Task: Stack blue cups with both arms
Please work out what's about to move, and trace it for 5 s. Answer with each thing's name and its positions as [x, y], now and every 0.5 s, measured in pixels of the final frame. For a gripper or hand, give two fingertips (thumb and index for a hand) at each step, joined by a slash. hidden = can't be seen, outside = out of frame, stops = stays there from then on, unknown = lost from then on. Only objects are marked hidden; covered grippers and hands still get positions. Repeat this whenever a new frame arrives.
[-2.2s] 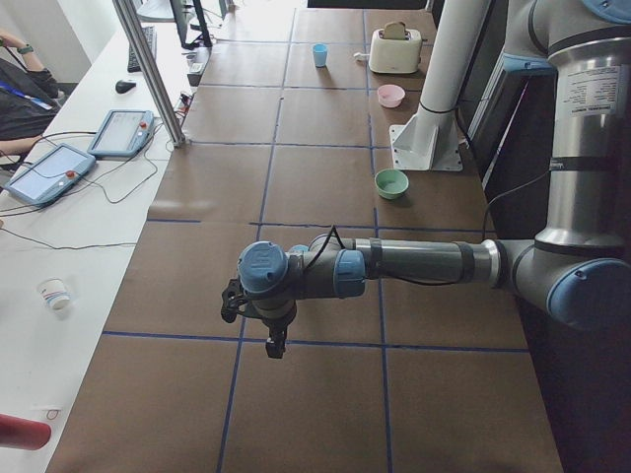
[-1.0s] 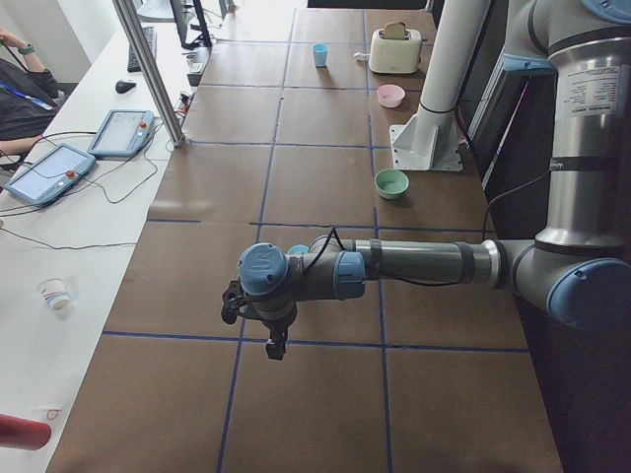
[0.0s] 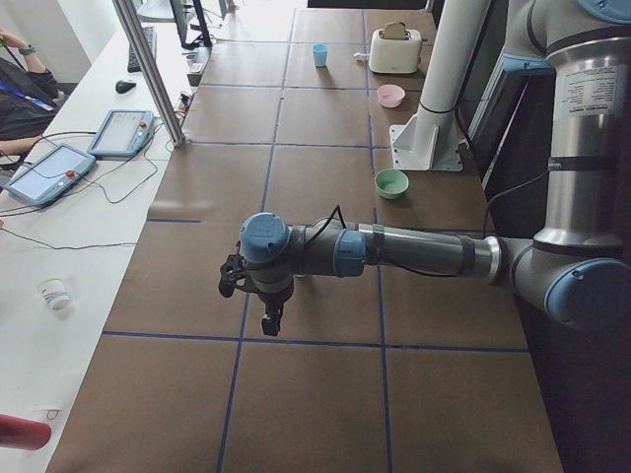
light blue cup: [301, 261] [301, 261] [301, 261] [301, 261] [301, 262] [302, 262] [302, 234] [301, 175] [304, 155] [309, 144] [312, 136]
person's hand: [3, 43]/[0, 37] [2, 43]/[0, 37] [4, 39]/[1, 32] [8, 32]/[2, 22] [6, 37]/[1, 28] [4, 42]/[0, 35] [3, 45]/[0, 38] [2, 45]/[0, 38] [2, 44]/[0, 36] stops
robot's left gripper: [277, 326]/[285, 291] [282, 283]/[286, 253] [291, 275]/[292, 247] [299, 277]/[299, 251] [306, 283]/[305, 257] [308, 280]/[308, 264] [308, 259]/[308, 258] [302, 190]/[302, 189] [316, 142]/[316, 141] stops

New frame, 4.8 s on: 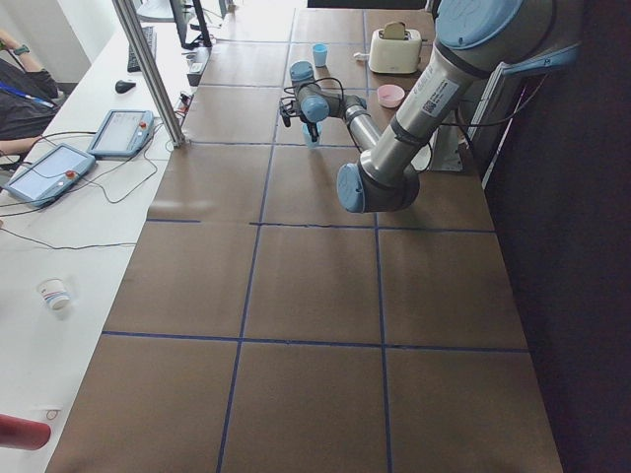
blue cup: [319, 55] [319, 55] [319, 55] hidden hidden hidden hidden hidden hidden [310, 53] [306, 60]
robot's left gripper: [316, 141]/[315, 141] [316, 142]/[315, 140] [317, 139]/[313, 123] [317, 132]/[311, 113] [320, 141]/[317, 121] [320, 151]/[318, 131] [320, 152]/[317, 132] [320, 154]/[317, 133] [321, 156]/[318, 135] [318, 175]/[317, 154] [299, 205]/[302, 184]
robot's right gripper: outside outside outside [310, 2]/outside [308, 24]/[310, 19] [313, 42]/[315, 36] [318, 48]/[320, 41] [319, 51]/[321, 46] [319, 49]/[319, 49] [310, 47]/[310, 47] [302, 51]/[302, 51]

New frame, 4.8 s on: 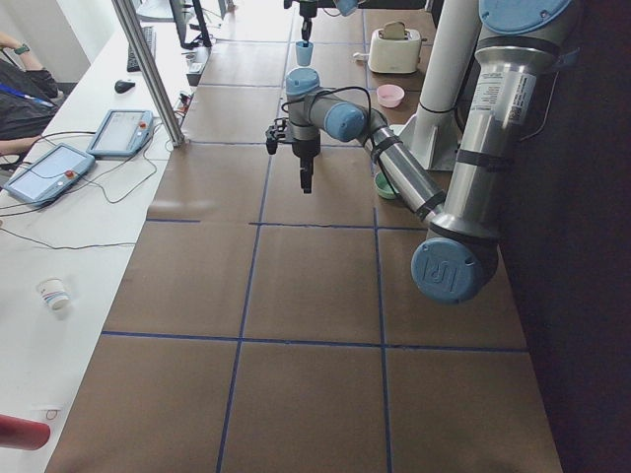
blue cup: [304, 53] [310, 72] [316, 91] [317, 103] [314, 109] [312, 115] [312, 128] stops
robot's left gripper: [308, 194]/[310, 173] [278, 232]/[285, 209] [256, 277]/[267, 250] [245, 308]/[259, 279] [244, 318]/[259, 288] [245, 319]/[260, 289] [245, 318]/[259, 288] [245, 319]/[260, 289] [249, 322]/[262, 290] [256, 335]/[267, 302] [267, 364]/[273, 327]
robot's right gripper: [304, 48]/[304, 48] [305, 65]/[305, 65] [316, 86]/[317, 86] [316, 101]/[316, 100] [312, 106]/[312, 106] [311, 107]/[312, 107] [310, 109]/[313, 103] [307, 96]/[311, 85] [302, 64]/[302, 53] [298, 36]/[297, 25] [298, 14]/[296, 6]

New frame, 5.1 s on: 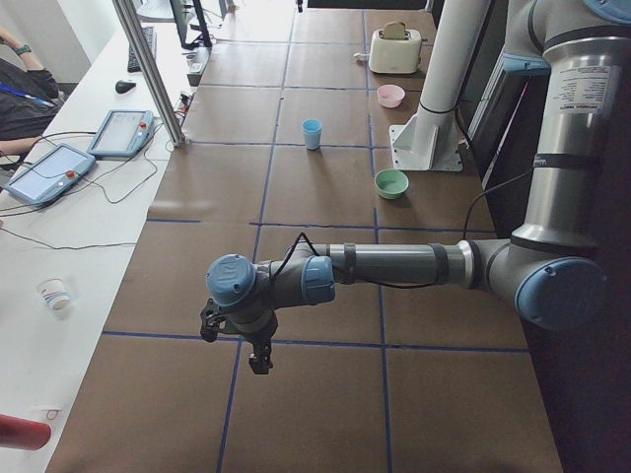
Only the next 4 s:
robot's right gripper: [299, 11]/[296, 3] [302, 0]/outside [311, 1]/outside stops

